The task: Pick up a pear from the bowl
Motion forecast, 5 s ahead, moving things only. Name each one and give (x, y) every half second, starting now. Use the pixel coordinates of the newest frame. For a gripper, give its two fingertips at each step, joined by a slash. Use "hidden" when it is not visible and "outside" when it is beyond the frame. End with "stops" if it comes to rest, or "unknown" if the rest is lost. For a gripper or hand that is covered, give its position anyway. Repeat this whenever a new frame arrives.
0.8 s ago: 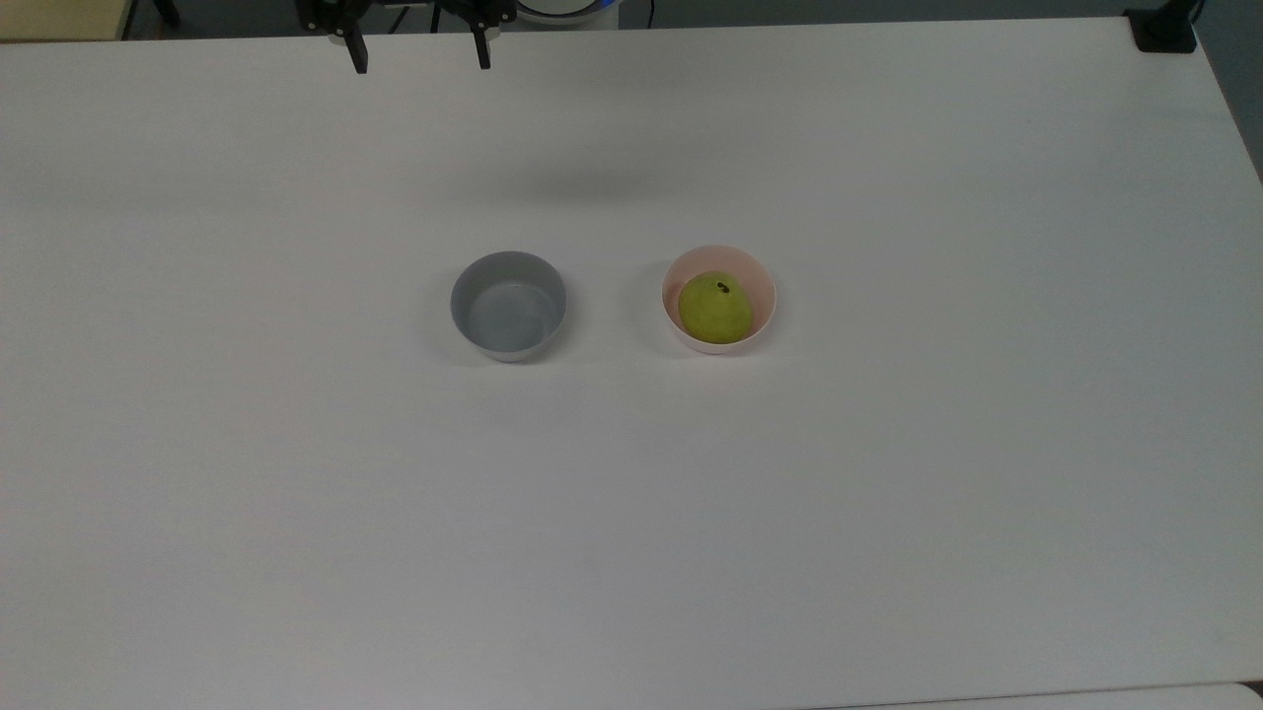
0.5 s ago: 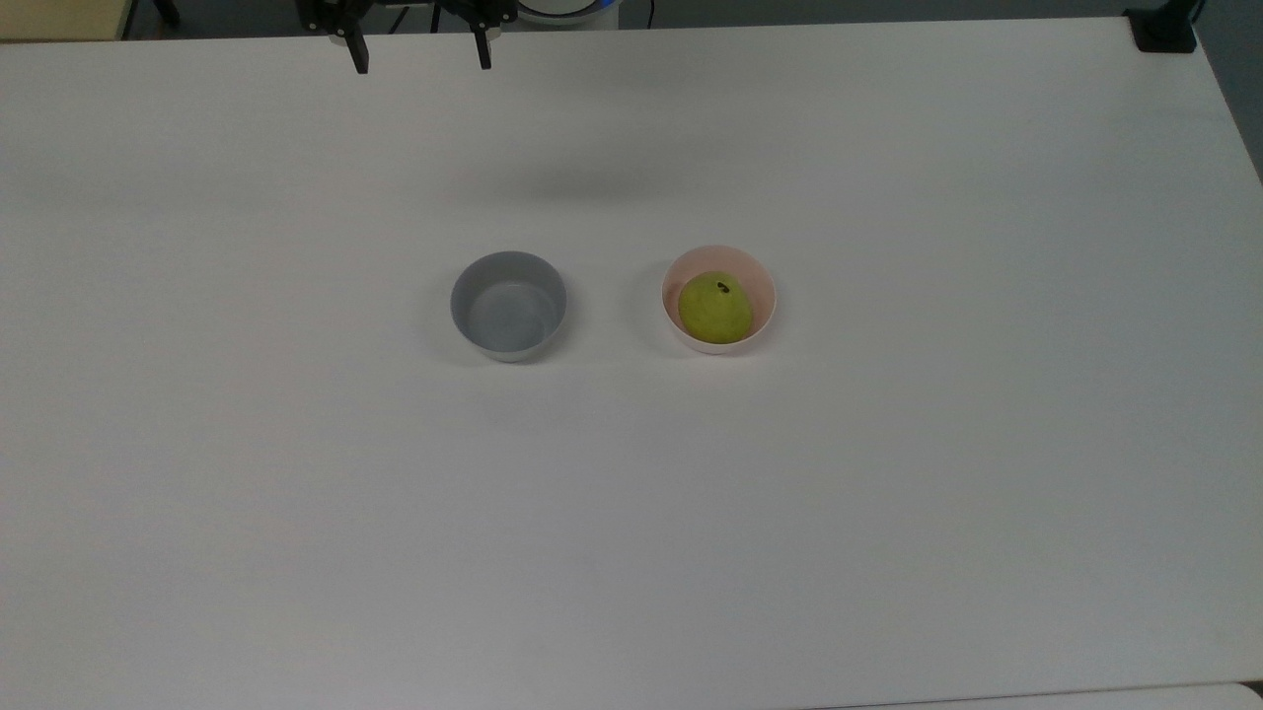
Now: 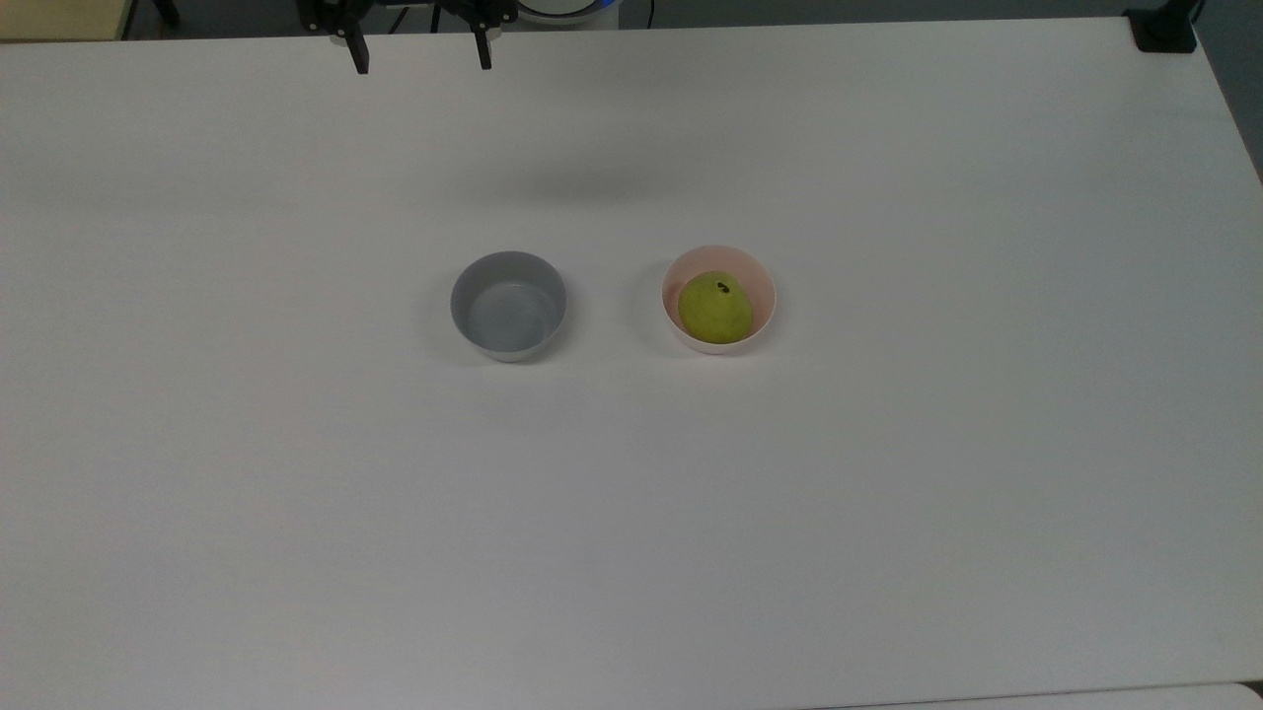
green pear: (714, 308) (714, 308) (714, 308) (714, 308) (714, 308) (714, 308) (714, 308) (713, 308) (717, 308) (715, 261) (629, 193)
gripper: (370, 68)/(481, 64) (377, 76)/(485, 53) (458, 91)/(559, 59) (582, 132)/(680, 103) (654, 231)/(740, 210) (676, 270)/(751, 251) (674, 297)/(756, 276) (687, 308)/(738, 295) (690, 306)/(741, 293) (690, 250)/(746, 235) (602, 146)/(666, 136)

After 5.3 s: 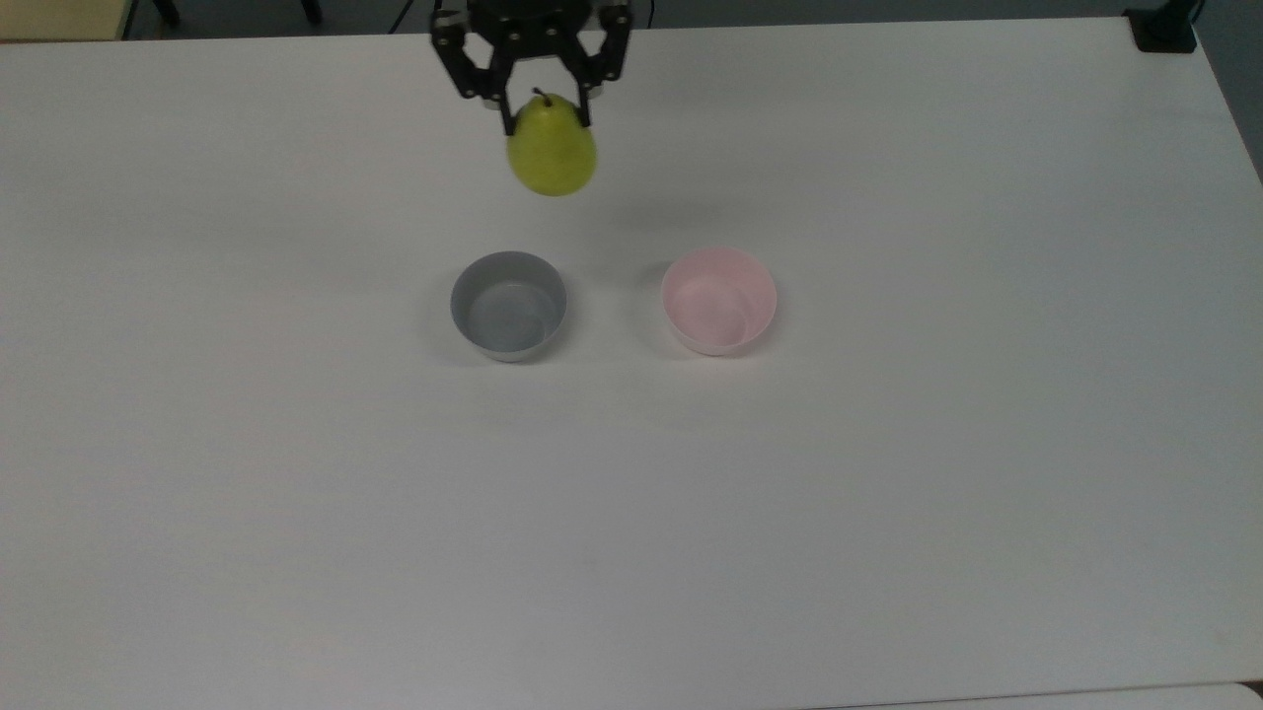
green pear: (551, 146) (419, 140) (336, 185) (319, 246) (283, 297) (284, 323) stops
gripper: (510, 128)/(576, 120) (381, 124)/(448, 116) (295, 169)/(361, 160) (279, 234)/(339, 224) (245, 284)/(302, 276) (248, 315)/(302, 307) (231, 312)/(308, 301) (215, 276)/(307, 269) (270, 160)/(370, 163) (340, 31)/(447, 33) (370, 14)/(479, 13)

